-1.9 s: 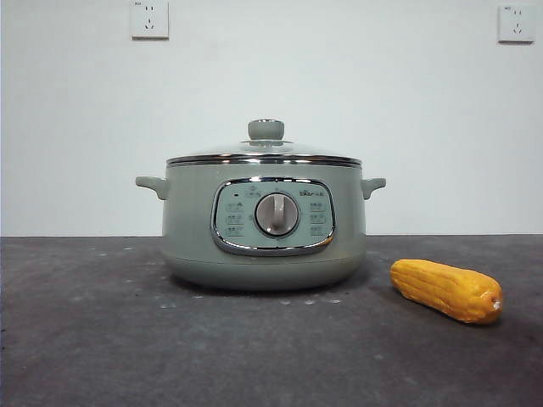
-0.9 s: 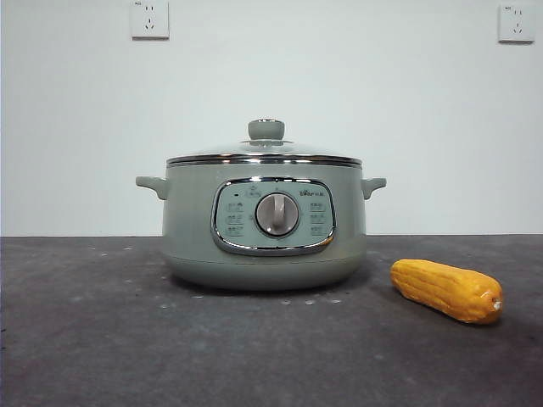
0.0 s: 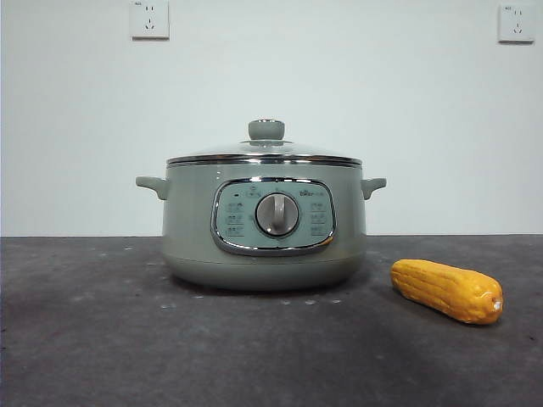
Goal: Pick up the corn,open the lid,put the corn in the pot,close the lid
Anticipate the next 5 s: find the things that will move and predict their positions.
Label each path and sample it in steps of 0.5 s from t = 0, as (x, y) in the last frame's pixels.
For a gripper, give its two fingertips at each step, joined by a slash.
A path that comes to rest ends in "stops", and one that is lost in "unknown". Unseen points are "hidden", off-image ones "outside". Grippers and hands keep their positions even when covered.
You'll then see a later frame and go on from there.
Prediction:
yellow corn cob: (446, 291) (446, 291) (446, 291) (446, 291) (446, 291) (446, 291) (447, 291) (458, 234) hidden hidden hidden
left gripper: outside outside outside outside outside outside outside outside (138, 28)/(174, 0) (197, 82)/(241, 62) (242, 131)/(291, 122)
right gripper: outside outside outside outside outside (430, 257)/(500, 269) (436, 281)/(479, 279) (457, 224)/(488, 220) outside outside outside

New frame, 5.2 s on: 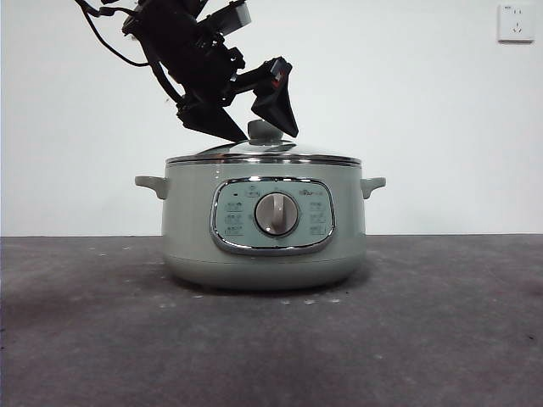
yellow corn cob: hidden hidden hidden (448, 3) (381, 49) (278, 118) hidden hidden hidden hidden hidden
glass pot lid with knob: (264, 148) (264, 148) (262, 139) hidden hidden hidden hidden hidden hidden (147, 22) (237, 94)
left gripper: (247, 141)/(296, 136) (252, 140)/(287, 136) (248, 129)/(283, 124) outside outside outside outside outside outside outside (232, 86)/(270, 83)
right gripper: outside outside outside outside outside (263, 118)/(285, 124) (264, 195)/(287, 200) (249, 164)/(300, 177) (256, 6)/(312, 30) outside outside

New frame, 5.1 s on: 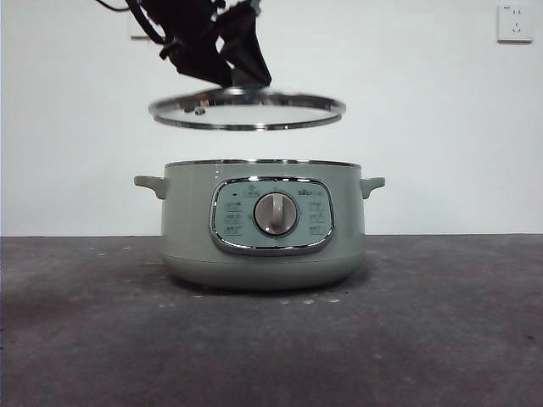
glass pot lid with knob: (248, 103) (262, 140) (262, 143) (262, 145) stops
left gripper: (232, 86)/(270, 83) (249, 126)/(285, 124) (250, 131)/(286, 129) (250, 135)/(286, 133) (251, 138)/(287, 135) (251, 139)/(286, 137) (251, 121)/(285, 114) (250, 102)/(284, 90) outside outside outside

